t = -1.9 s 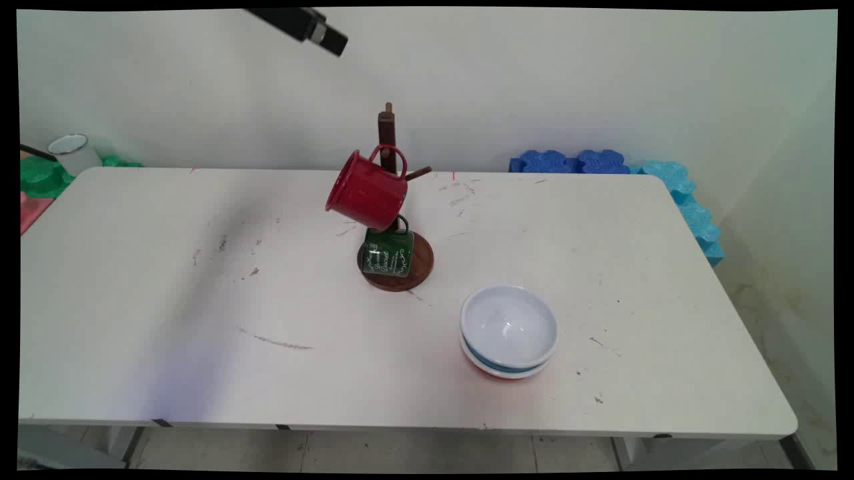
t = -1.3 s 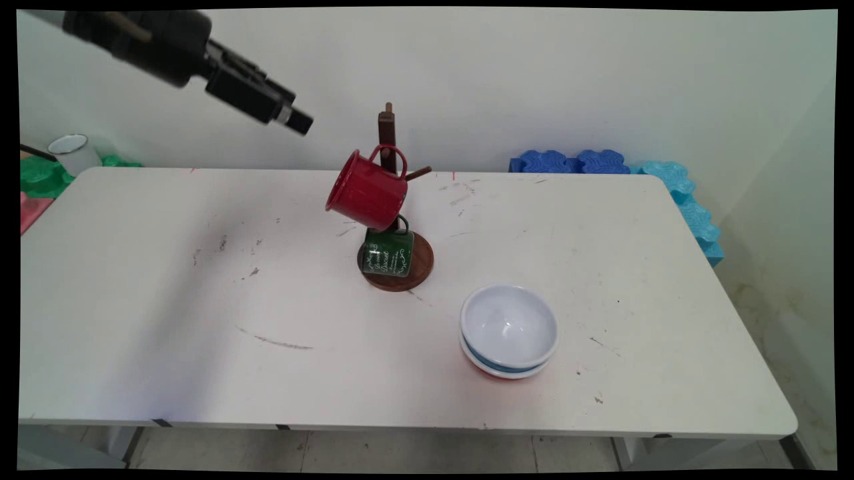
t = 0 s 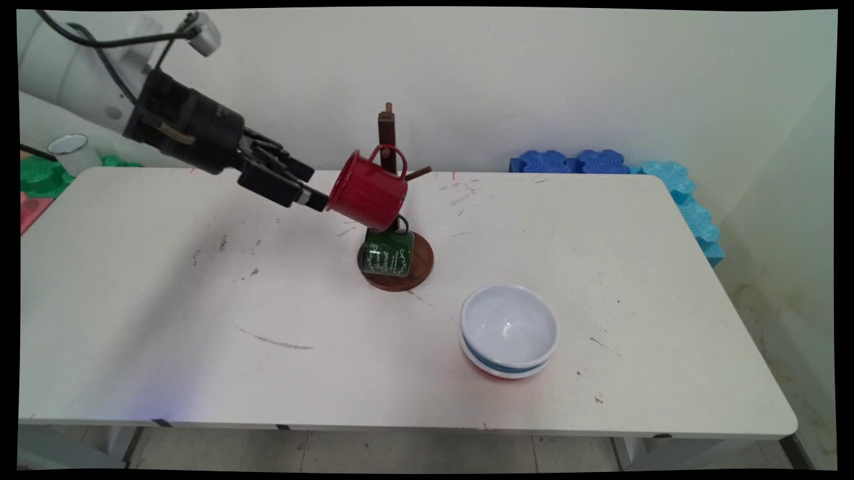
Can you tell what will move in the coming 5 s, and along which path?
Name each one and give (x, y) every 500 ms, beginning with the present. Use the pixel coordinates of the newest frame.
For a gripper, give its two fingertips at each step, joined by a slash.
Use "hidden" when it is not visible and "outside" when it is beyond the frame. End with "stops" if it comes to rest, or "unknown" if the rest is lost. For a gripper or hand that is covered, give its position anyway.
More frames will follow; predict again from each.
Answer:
robot gripper: (326, 204)/(311, 175) (348, 210)/(335, 182) (365, 210)/(349, 182) (378, 209)/(361, 181) (382, 207)/(365, 181) (384, 204)/(369, 183) (383, 199)/(373, 187) (384, 196)/(376, 190) (386, 198)/(378, 190) (388, 201)/(380, 193) (389, 207)/(381, 198)

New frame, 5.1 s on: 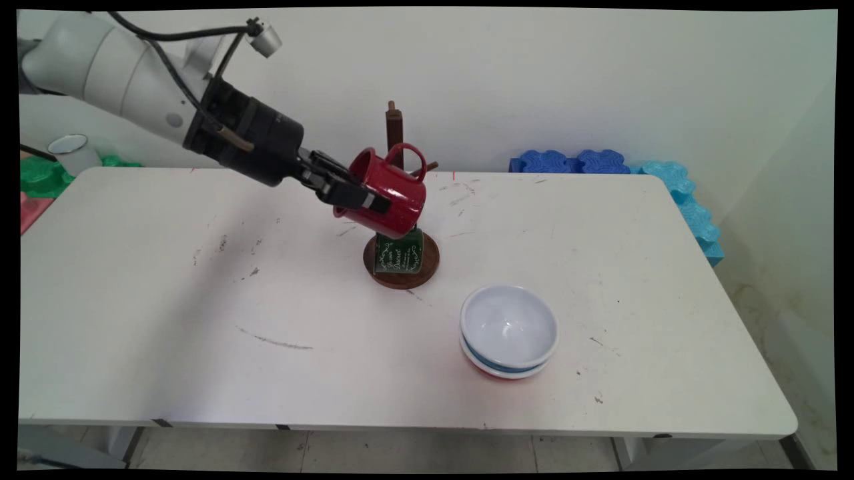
red mug: (384, 193) (364, 196) (334, 197) (301, 197) (278, 195) (274, 193) (282, 195) (298, 196) (314, 199) (323, 203) (327, 207)
robot gripper: (388, 208)/(380, 199) (366, 212)/(360, 203) (332, 216)/(328, 205) (297, 217)/(295, 207) (274, 216)/(272, 205) (269, 215)/(269, 204) (276, 216)/(276, 205) (292, 217)/(292, 206) (307, 219)/(307, 209) (316, 223)/(316, 213) (320, 226)/(320, 215)

